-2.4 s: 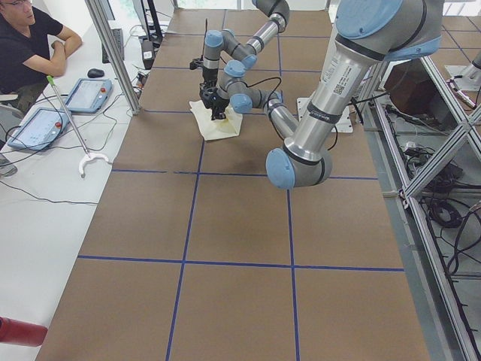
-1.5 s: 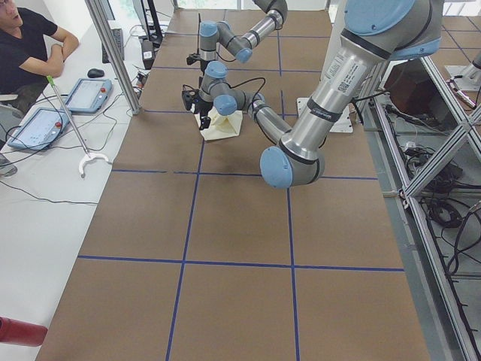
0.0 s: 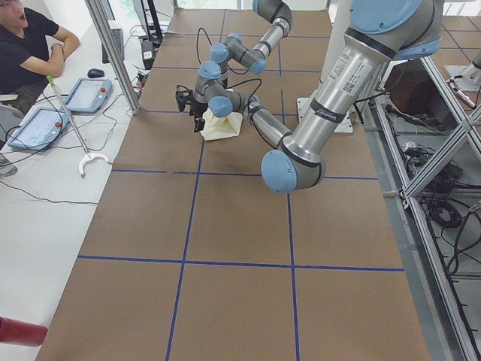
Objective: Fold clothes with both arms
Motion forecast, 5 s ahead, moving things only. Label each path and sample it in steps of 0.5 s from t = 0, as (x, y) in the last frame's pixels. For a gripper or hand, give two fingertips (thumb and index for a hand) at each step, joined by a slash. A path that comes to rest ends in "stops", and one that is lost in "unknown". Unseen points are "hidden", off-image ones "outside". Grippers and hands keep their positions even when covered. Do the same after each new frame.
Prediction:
robot's left gripper: (196, 131)/(192, 116) (196, 130)/(192, 115) (197, 130)/(192, 114) (219, 126)/(215, 109) (231, 122)/(229, 105) (226, 127)/(225, 110) (227, 121)/(227, 104) (234, 119)/(233, 102) (242, 117)/(241, 100) (253, 112)/(253, 95) (258, 115)/(258, 98)
robot's right gripper: (221, 108)/(222, 96) (204, 107)/(206, 95) (191, 102)/(193, 91) (189, 89)/(191, 78) (191, 72)/(193, 63) (192, 69)/(193, 60) stops

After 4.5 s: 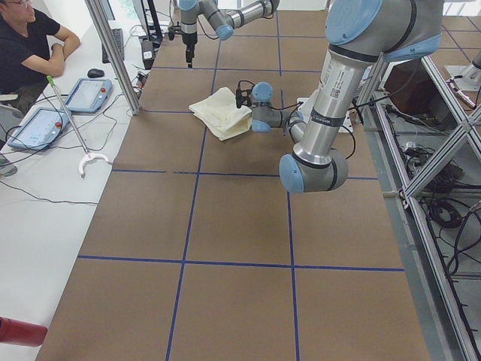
robot's left gripper: (253, 112)/(253, 95) (257, 115)/(257, 98) (250, 123)/(252, 105) (222, 141)/(227, 123) (189, 174)/(200, 157) (174, 209)/(191, 192) (189, 237)/(208, 218) (199, 261)/(214, 240) (208, 264)/(219, 240) (209, 267)/(218, 241) (208, 268)/(217, 242)
robot's right gripper: (191, 67)/(193, 58) (191, 67)/(193, 57) (197, 63)/(198, 54) (205, 50)/(205, 41) (215, 28)/(213, 20) (230, 10)/(227, 4) (238, 6)/(236, 0) (242, 7)/(241, 1) (246, 7)/(246, 1) stops

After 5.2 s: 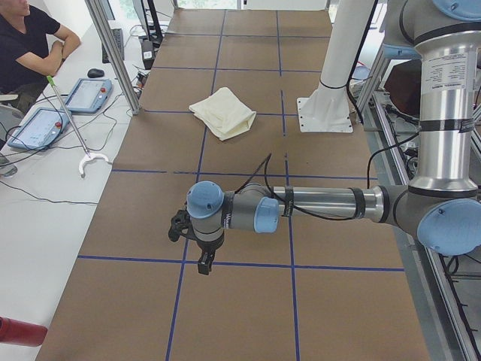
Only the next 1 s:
human hand on the left: (54, 44)/(61, 42) (53, 59)/(58, 61) (52, 73)/(56, 79)

